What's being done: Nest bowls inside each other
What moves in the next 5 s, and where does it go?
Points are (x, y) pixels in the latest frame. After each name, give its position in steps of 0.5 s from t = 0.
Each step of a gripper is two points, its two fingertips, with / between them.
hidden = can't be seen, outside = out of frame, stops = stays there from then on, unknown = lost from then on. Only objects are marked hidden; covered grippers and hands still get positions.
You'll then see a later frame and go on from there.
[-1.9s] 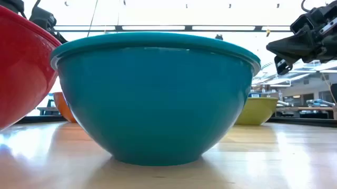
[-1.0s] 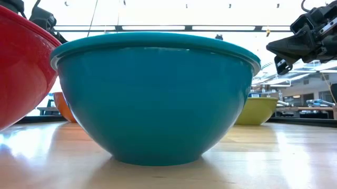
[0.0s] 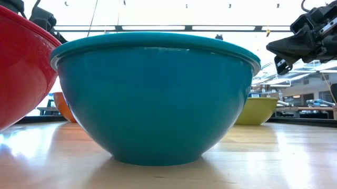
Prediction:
left gripper: (73, 47)/(72, 48) (73, 47)/(71, 49) (76, 39)/(75, 41) (79, 31)/(79, 33) (80, 29)/(80, 31) (88, 36)/(87, 38) (93, 51)/(87, 55) (83, 70)/(73, 74) (79, 79)/(66, 82) (76, 83)/(62, 86) (71, 87)/(58, 89)
right gripper: (266, 46)/(266, 48) (266, 46)/(266, 48) (265, 46)/(265, 48) (263, 45)/(264, 48) (221, 38)/(222, 41) (170, 47)/(172, 50) (136, 62)/(142, 66) (122, 78)/(130, 83) (116, 90)/(124, 95) (113, 94)/(121, 99) (113, 95)/(118, 98)

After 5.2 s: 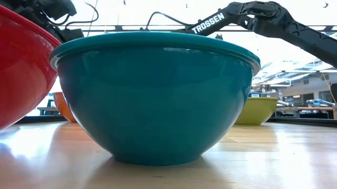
red bowl: (21, 66) (21, 66) (21, 66) (21, 66) (21, 66) (21, 66) (26, 67) (33, 68) (37, 69) (35, 67) (33, 66)
orange bowl: (86, 107) (86, 107) (87, 106) (88, 99) (76, 68) (52, 16) (47, 19) (46, 36) (45, 50) hidden hidden
left gripper: (69, 89)/(57, 90) (68, 93)/(56, 94) (65, 95)/(60, 96) (60, 85)/(57, 87) (54, 71)/(51, 73) outside outside outside outside outside (93, 8)/(87, 19)
right gripper: (114, 95)/(117, 98) (114, 95)/(117, 98) (114, 94)/(118, 97) (116, 87)/(120, 89) (112, 58)/(116, 61) (99, 14)/(102, 18) (93, 13)/(98, 17) (90, 22)/(96, 26) (96, 33)/(103, 37) (135, 52)/(144, 55) (175, 72)/(185, 73)

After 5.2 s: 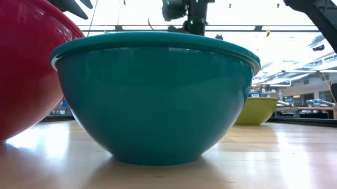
red bowl: (32, 65) (32, 65) (32, 65) (32, 65) (33, 65) (34, 66) (40, 67) stops
teal bowl: (155, 94) (155, 94) (155, 94) (155, 94) (155, 94) (155, 94) (160, 94) (162, 94) (167, 94) (178, 97) (179, 86)
lime green bowl: (249, 110) (240, 109) (231, 108) (211, 100) (145, 63) (79, 26) hidden hidden hidden hidden hidden
left gripper: (93, 8)/(87, 19) (94, 11)/(88, 22) (95, 15)/(89, 24) (96, 18)/(90, 26) (97, 18)/(91, 26) (97, 18)/(92, 26) (100, 18)/(96, 26) (96, 11)/(93, 21) (99, 12)/(95, 24) (98, 15)/(93, 28) (87, 14)/(81, 23)
right gripper: (191, 79)/(202, 80) (193, 85)/(201, 86) (195, 90)/(201, 91) (197, 94)/(200, 95) outside outside outside (208, 62)/(232, 64) (216, 69)/(230, 71) (222, 77)/(226, 79) (202, 62)/(206, 64)

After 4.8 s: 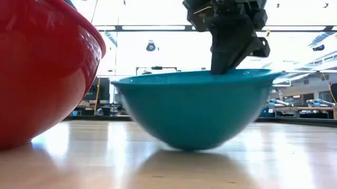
teal bowl: (195, 107) (146, 44) (111, 10) hidden hidden hidden hidden hidden hidden hidden hidden
small pink bowl: hidden hidden hidden hidden hidden hidden hidden (315, 112) (214, 76) (170, 48) (144, 27)
left gripper: (80, 14)/(77, 22) (100, 13)/(90, 25) outside outside outside outside outside (72, 3)/(68, 13) (124, 11)/(114, 25) (153, 25)/(148, 31) (129, 28)/(127, 31)
right gripper: (217, 80)/(221, 83) (172, 24)/(176, 27) outside outside (218, 10)/(227, 20) (293, 39)/(297, 40) (306, 63)/(310, 64) (318, 87)/(323, 88) (231, 60)/(235, 63) (191, 31)/(193, 34) (187, 19)/(189, 23)

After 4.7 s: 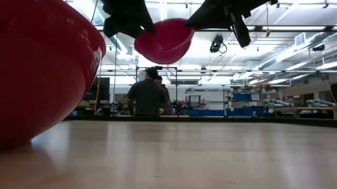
small pink bowl: (164, 41) (134, 20) hidden hidden hidden hidden hidden hidden hidden hidden hidden
left gripper: (155, 32)/(152, 33) (116, 27)/(114, 30) outside (61, 32)/(55, 34) (59, 30)/(47, 32) outside outside outside (152, 0)/(151, 1) outside outside
right gripper: (185, 24)/(188, 26) (187, 16)/(190, 22) (193, 23)/(197, 30) (197, 29)/(200, 36) (206, 36)/(209, 44) outside outside outside outside outside outside

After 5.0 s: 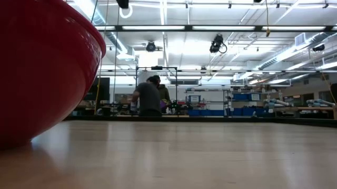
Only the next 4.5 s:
left gripper: outside outside (119, 5)/(118, 8) (118, 12)/(118, 15) outside outside outside outside outside outside
right gripper: outside outside outside (249, 1)/(249, 4) (260, 9)/(260, 11) (271, 16)/(271, 19) (280, 7)/(280, 10) (281, 8)/(281, 11) stops

